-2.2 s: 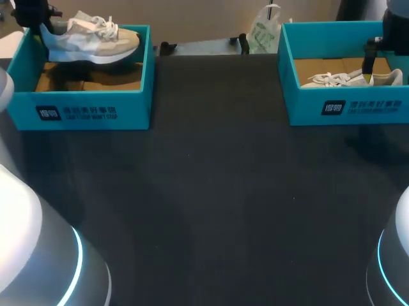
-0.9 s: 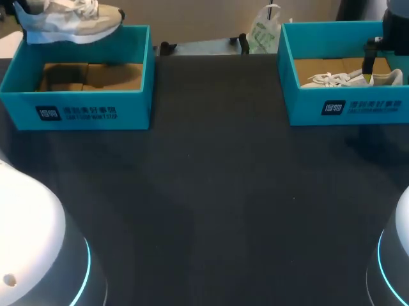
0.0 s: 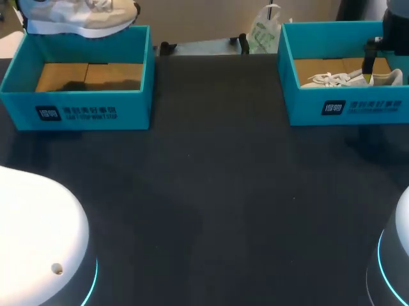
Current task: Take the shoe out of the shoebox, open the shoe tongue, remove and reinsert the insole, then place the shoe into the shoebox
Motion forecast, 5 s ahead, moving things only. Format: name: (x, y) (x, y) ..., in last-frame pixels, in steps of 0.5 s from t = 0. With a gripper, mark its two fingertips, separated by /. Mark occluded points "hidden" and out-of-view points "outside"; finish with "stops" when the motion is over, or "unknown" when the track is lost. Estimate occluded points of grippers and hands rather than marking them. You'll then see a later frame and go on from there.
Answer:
beige and white sneaker: (78, 11) (80, 32) (84, 54) (90, 73) (94, 109) (108, 128) (124, 142) (140, 154) (158, 159) (176, 163) (191, 167)
robot's left gripper: (25, 9)/(19, 8) (25, 34)/(18, 33) (20, 48)/(13, 46) (28, 68)/(20, 66) (32, 95)/(25, 92) (30, 111)/(23, 109) (47, 130)/(40, 127) (76, 138)/(69, 136) (86, 140)/(79, 138) (118, 153)/(111, 151) (129, 156)/(122, 154)

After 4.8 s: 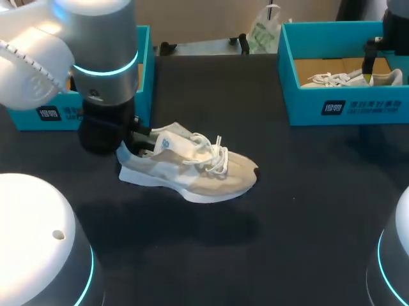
beige and white sneaker: (187, 165) (198, 170) (206, 177) (213, 184) (223, 189) (238, 196) (249, 200) (254, 201) stops
robot's left gripper: (122, 152)/(115, 150) (136, 158)/(129, 156) (139, 156)/(132, 154) (145, 169)/(138, 167) (158, 175)/(152, 173) (178, 185)/(172, 183) (193, 188)/(187, 187) (197, 191)/(191, 190) (197, 194)/(191, 193) (212, 193)/(185, 188) (205, 165)/(168, 171)

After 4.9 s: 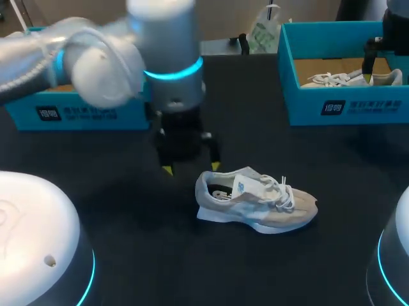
robot's left gripper: (211, 169)/(174, 173) (185, 154)/(149, 167) (175, 143)/(141, 162) (159, 137)/(132, 162) (160, 159)/(139, 187) (148, 172)/(137, 201) (148, 176)/(140, 205) (153, 180)/(148, 206) (164, 182)/(159, 209) (183, 180)/(177, 206) (185, 177)/(180, 202)

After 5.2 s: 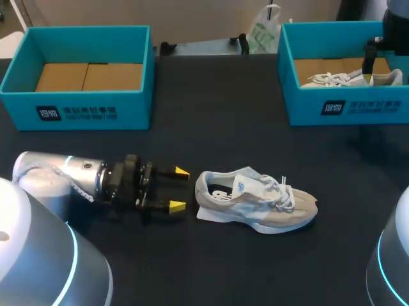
robot's left gripper: (188, 179)/(184, 205) (193, 183)/(189, 209) (200, 185)/(196, 211) (206, 185)/(202, 211) (209, 185)/(205, 211) (212, 184)/(208, 209) (216, 182)/(211, 208) (219, 182)/(213, 208) (224, 183)/(218, 209) (229, 184)/(223, 210) (229, 186)/(223, 209)

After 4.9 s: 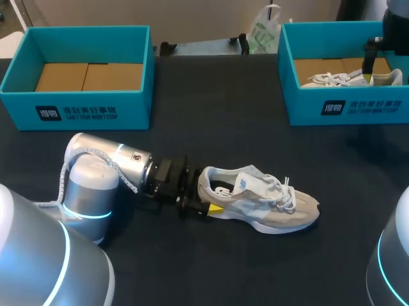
beige and white sneaker: (257, 200) (251, 196) (245, 194) stops
robot's left gripper: (229, 186)/(224, 210) (222, 185)/(219, 209) (215, 184)/(213, 209) stops
robot's right gripper: (369, 82)/(407, 83) (369, 82)/(407, 83) (369, 82)/(407, 83) (369, 82)/(407, 83) (354, 82)/(392, 84) (328, 95)/(367, 99) (321, 98)/(360, 102) (279, 128)/(318, 134) (276, 129)/(315, 134) (255, 139)/(294, 142) (237, 150)/(276, 152)

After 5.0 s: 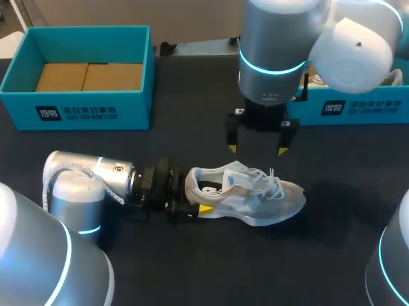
robot's right gripper: (237, 150)/(276, 152) (230, 161)/(268, 157) (215, 167)/(252, 163) (216, 173)/(252, 171) (213, 178)/(248, 175) (215, 185)/(249, 181) (217, 187)/(251, 183) (224, 189)/(258, 185) (232, 187)/(267, 183) (237, 184)/(272, 182) (248, 181)/(265, 181)

